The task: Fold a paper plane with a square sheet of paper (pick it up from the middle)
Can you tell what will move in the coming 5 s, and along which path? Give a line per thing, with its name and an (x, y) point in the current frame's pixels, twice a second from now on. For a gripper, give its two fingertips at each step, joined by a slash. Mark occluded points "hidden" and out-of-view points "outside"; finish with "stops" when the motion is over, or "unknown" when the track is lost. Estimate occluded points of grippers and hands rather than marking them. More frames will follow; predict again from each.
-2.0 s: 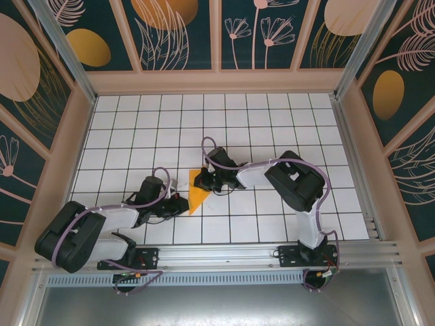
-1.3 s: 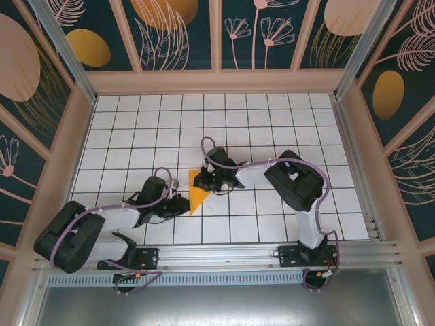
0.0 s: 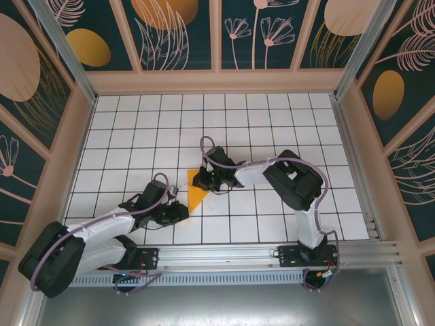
robot's left gripper: (187, 216)/(190, 215) (191, 197)/(192, 197) (193, 200)/(194, 199) (192, 207)/(193, 206) (189, 215)/(190, 214) (187, 203)/(189, 202) stops
robot's right gripper: (195, 185)/(195, 185) (194, 185)/(195, 185) (194, 185)/(194, 185) (194, 185)/(194, 185) (194, 185)/(194, 185) (193, 185)/(194, 185) (193, 184)/(194, 185) (197, 178)/(198, 178) (210, 162)/(211, 162) (210, 160)/(211, 160) (197, 175)/(197, 175)

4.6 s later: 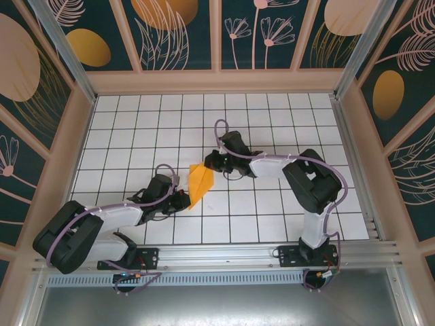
robot's left gripper: (190, 202)/(190, 202) (190, 202)/(190, 202) (186, 203)/(187, 203) (183, 183)/(184, 183) (191, 183)/(191, 183) (195, 189)/(195, 189) stops
robot's right gripper: (205, 163)/(206, 163) (198, 177)/(198, 177) (198, 176)/(198, 176) (198, 175)/(199, 175) (199, 175)/(199, 175) (199, 175)/(199, 175) (199, 175)/(200, 175) (195, 174)/(195, 175) (193, 178)/(193, 178) (201, 170)/(201, 170) (218, 157)/(219, 157)

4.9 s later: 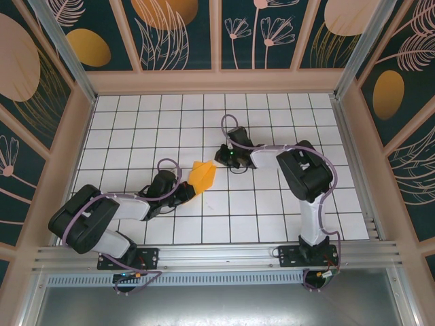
robot's left gripper: (194, 192)/(195, 192) (195, 192)/(195, 192) (194, 194)/(195, 194) (200, 181)/(201, 181) (190, 198)/(191, 198) (180, 206)/(181, 205) (184, 185)/(187, 184) (184, 178)/(191, 177) (187, 177)/(194, 176) (189, 181)/(194, 180) (189, 181)/(192, 181)
robot's right gripper: (217, 158)/(217, 159) (201, 163)/(201, 163) (203, 171)/(204, 171) (203, 171)/(204, 171) (203, 171)/(204, 171) (203, 171)/(203, 171) (204, 171)/(207, 171) (215, 173)/(224, 175) (210, 175)/(219, 180) (208, 176)/(216, 181) (203, 174)/(211, 179)

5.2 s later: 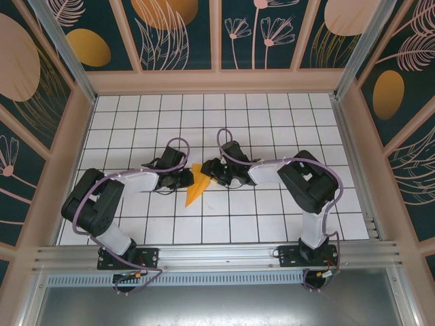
orange folded paper: (200, 181) (199, 180) (200, 179) (226, 156) (239, 159) (225, 169) (218, 169) (217, 169) (220, 170) stops
robot's left gripper: (189, 181)/(192, 181) (189, 181)/(192, 181) (186, 179)/(192, 177) (171, 168)/(179, 166) (162, 172)/(170, 169) (154, 174)/(163, 170) (170, 176)/(179, 173) (188, 177)/(196, 172) (197, 172)/(206, 167) (204, 169)/(212, 163) (208, 168)/(216, 162)
robot's right gripper: (202, 171)/(210, 176) (199, 166)/(204, 169) (202, 170)/(202, 170) (229, 133)/(230, 133) (236, 141)/(236, 141) (211, 162)/(219, 159) (220, 157)/(226, 158) (223, 174)/(223, 174) (228, 176)/(229, 176) stops

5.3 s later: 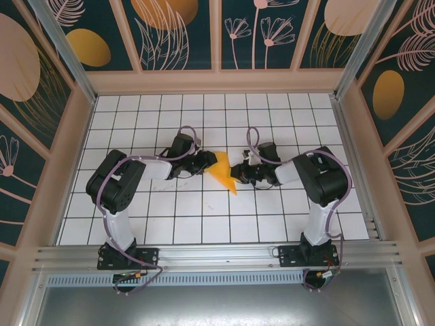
orange folded paper: (221, 170) (222, 170) (222, 170) (222, 170) (222, 170) (220, 171) (211, 173) (210, 175) (207, 176) stops
robot's left gripper: (213, 165)/(217, 161) (215, 163)/(215, 163) (214, 162)/(214, 162) (214, 163)/(214, 163) (214, 163)/(214, 163) (202, 159)/(209, 154) (189, 159)/(196, 153) (190, 166)/(197, 161) (197, 169)/(202, 164) (206, 168)/(211, 164) (207, 170)/(212, 165)
robot's right gripper: (228, 175)/(229, 176) (230, 164)/(235, 166) (219, 185)/(226, 181) (224, 181)/(229, 177) (226, 178)/(227, 177) (224, 177)/(224, 177) (217, 180)/(217, 179) (215, 185)/(215, 185) (210, 185)/(211, 185) stops

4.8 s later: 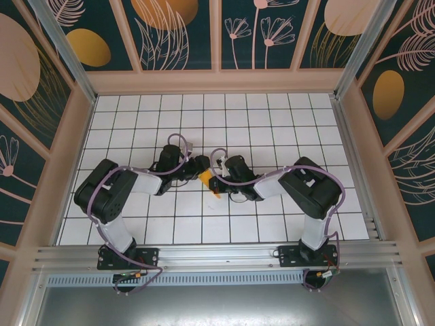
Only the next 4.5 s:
robot's right gripper: (209, 184)/(209, 184) (207, 184)/(209, 184) (209, 186)/(211, 186) (211, 184)/(213, 185) (210, 190)/(210, 190) (210, 191)/(212, 191) (213, 190)/(214, 190) (212, 190)/(216, 189) stops

